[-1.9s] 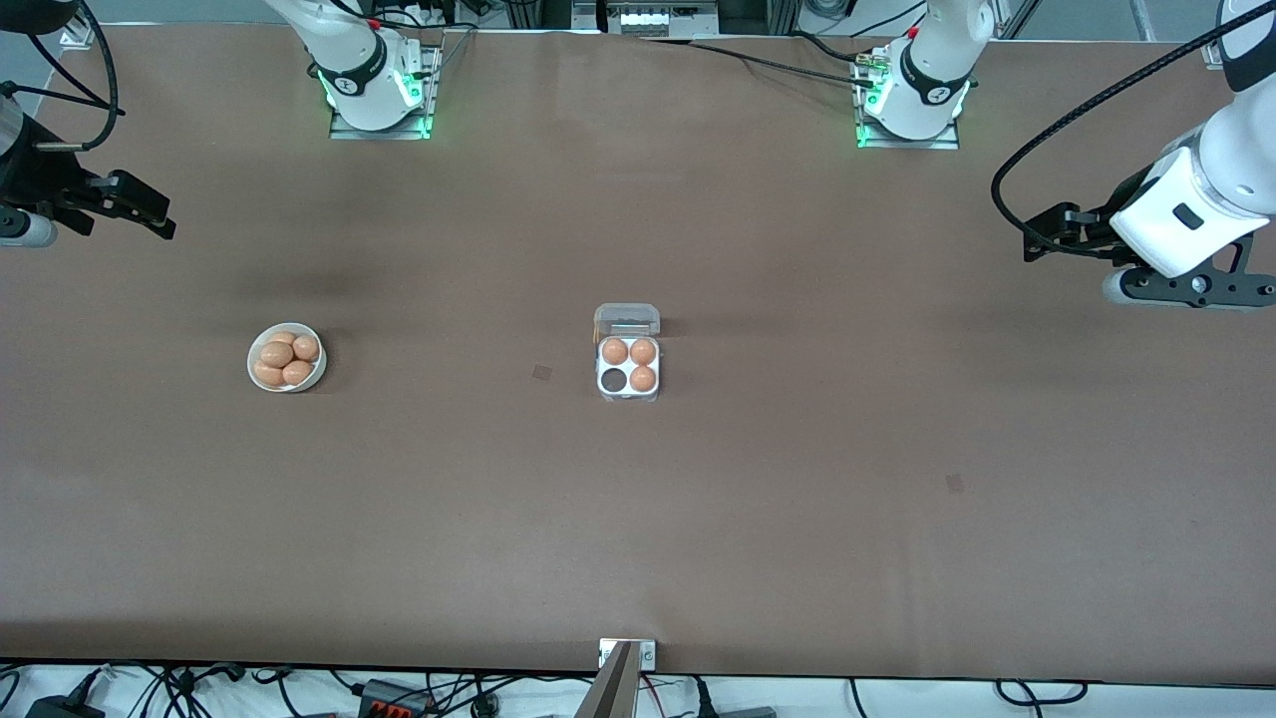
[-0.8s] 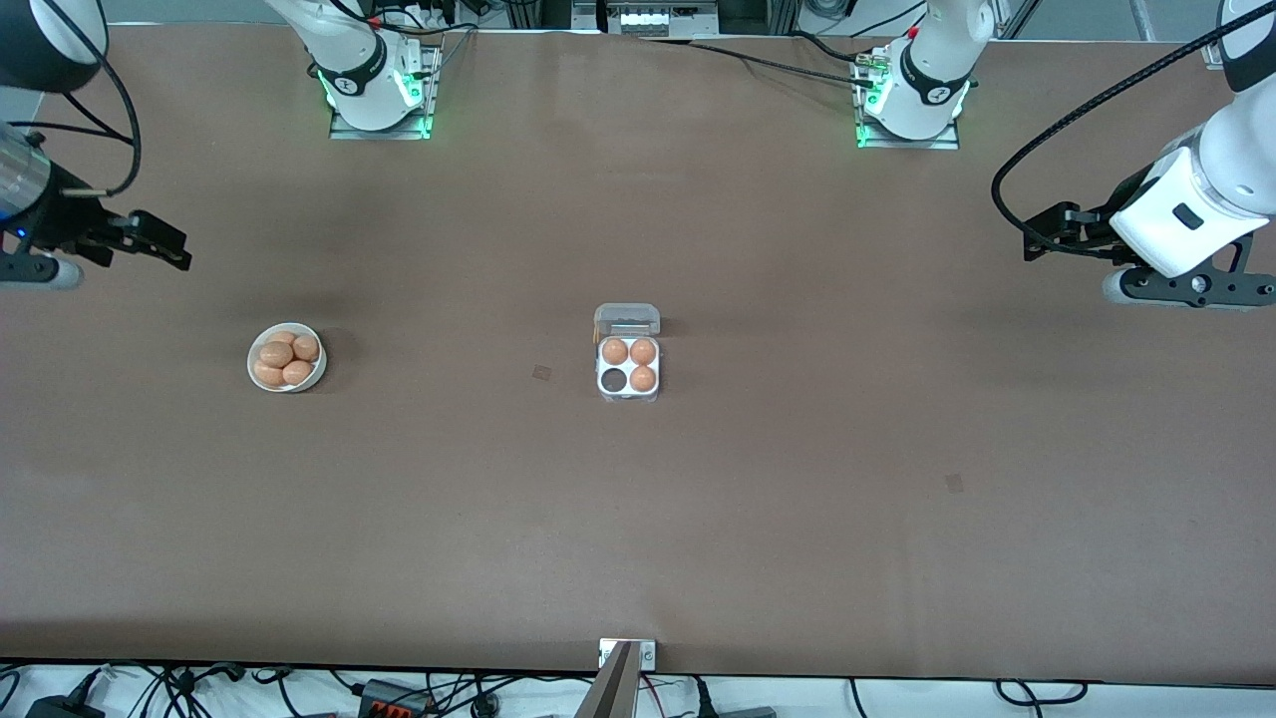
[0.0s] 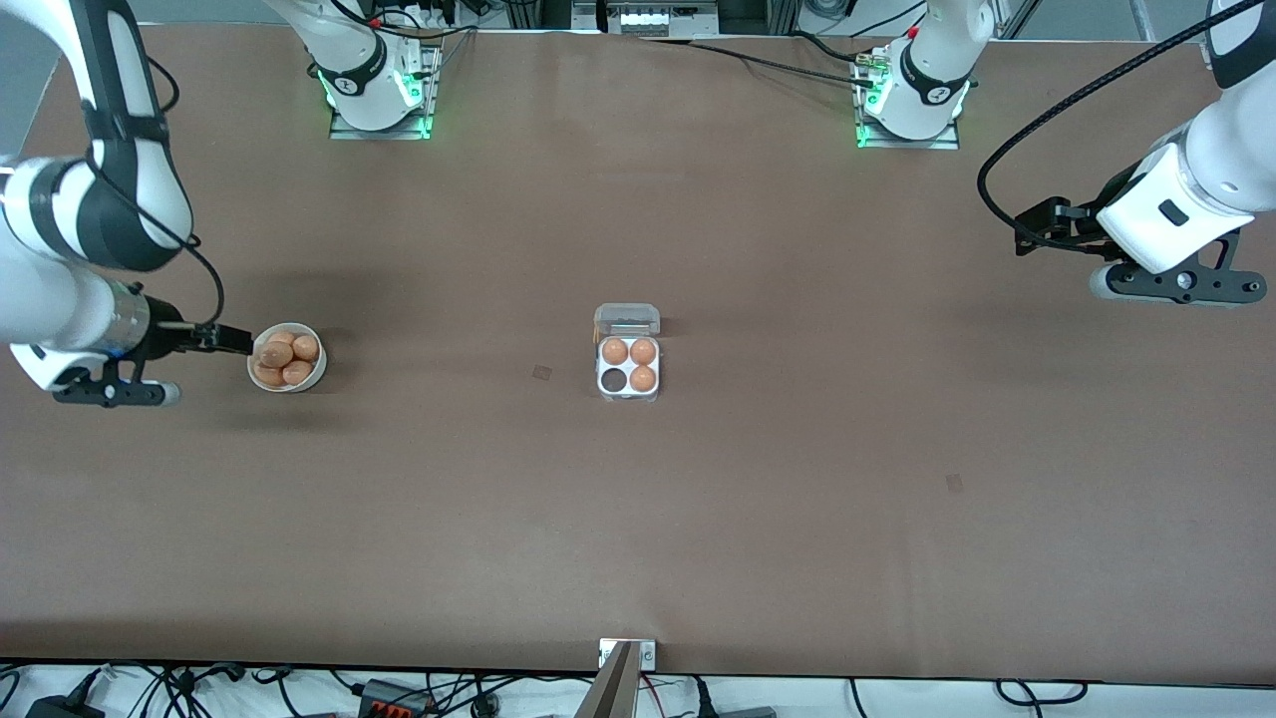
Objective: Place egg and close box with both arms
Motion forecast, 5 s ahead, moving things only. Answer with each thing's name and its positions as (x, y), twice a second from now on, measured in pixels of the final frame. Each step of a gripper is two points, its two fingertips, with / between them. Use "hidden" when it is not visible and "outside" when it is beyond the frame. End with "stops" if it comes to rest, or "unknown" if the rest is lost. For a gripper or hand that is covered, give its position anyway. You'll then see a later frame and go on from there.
brown egg: (277, 355) (277, 355) (277, 355) (277, 355) (277, 355) (276, 360) (317, 371) (437, 395) (535, 407) (600, 388) (610, 382)
robot's right gripper: (186, 345)/(247, 348) (220, 358)/(274, 362) (238, 356)/(291, 359) (249, 349)/(295, 353) (263, 350)/(289, 351) (258, 349)/(284, 350) (298, 367)/(326, 364) (419, 401)/(447, 394) (521, 411)/(548, 404) (599, 386)/(625, 380) (600, 377)/(626, 372)

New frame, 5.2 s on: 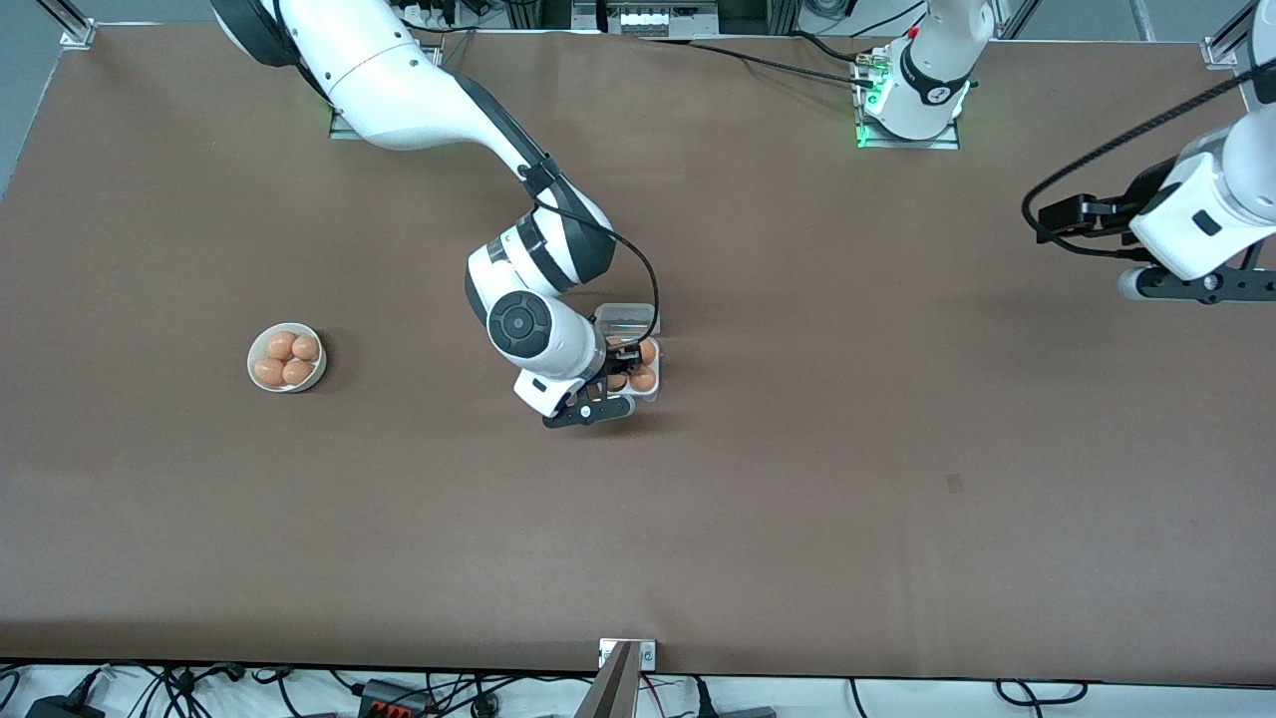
robot's left gripper: (1042, 235)/(1121, 237) (1043, 233)/(1120, 235) (1063, 234)/(1138, 241) (1058, 240)/(1134, 248) (1039, 239)/(1115, 249) (1038, 254)/(1109, 266) (1056, 259)/(1073, 262) (978, 266)/(979, 266) (787, 280)/(788, 280) (675, 289)/(675, 289) (639, 308)/(639, 308)
robot's right gripper: (599, 375)/(624, 370) (596, 373)/(623, 368) (578, 377)/(631, 370) (395, 386)/(458, 382) (202, 388)/(274, 393) (118, 383)/(187, 396) (101, 374)/(171, 385) (76, 319)/(150, 326) (76, 286)/(152, 292) (80, 269)/(155, 275) (72, 266)/(149, 271)

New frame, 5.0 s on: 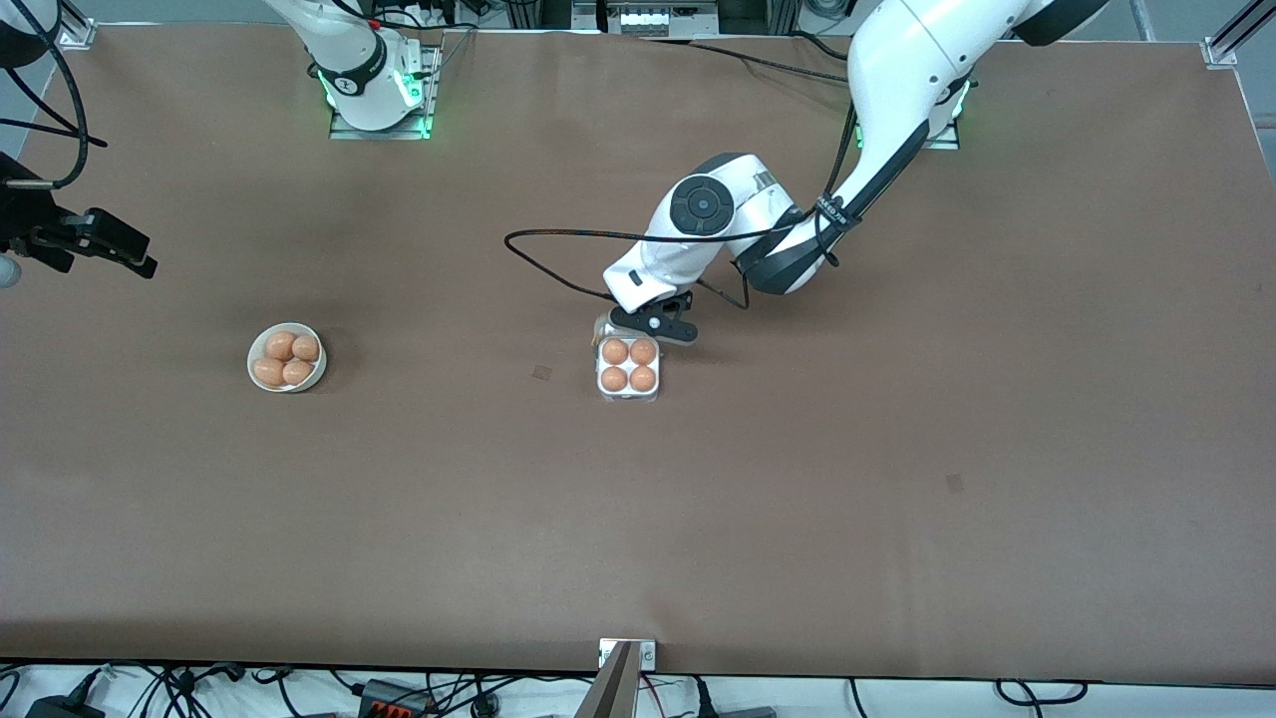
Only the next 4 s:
robot's left gripper: (639, 309)/(639, 309) (640, 356)/(641, 356) (742, 372)/(745, 372) (896, 377)/(946, 387) (972, 297)/(1054, 309) (982, 285)/(1056, 302) (989, 272)/(1063, 289) (989, 270)/(1063, 287) (993, 261)/(1067, 277)

